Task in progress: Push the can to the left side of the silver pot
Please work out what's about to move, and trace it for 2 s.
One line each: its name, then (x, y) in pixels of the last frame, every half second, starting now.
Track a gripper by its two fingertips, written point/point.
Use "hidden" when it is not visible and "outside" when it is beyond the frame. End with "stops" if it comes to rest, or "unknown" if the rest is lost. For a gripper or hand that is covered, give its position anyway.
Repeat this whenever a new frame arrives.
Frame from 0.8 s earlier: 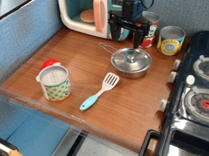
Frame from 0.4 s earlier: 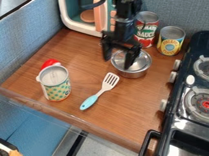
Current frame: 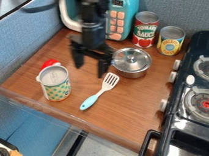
green dotted can: (55, 83) (55, 83) (59, 80) (71, 72) (82, 64)
black robot gripper: (78, 68)/(100, 78) (43, 85)/(63, 96) (28, 91)/(47, 103) (46, 81)/(63, 92) (63, 71)/(80, 81)

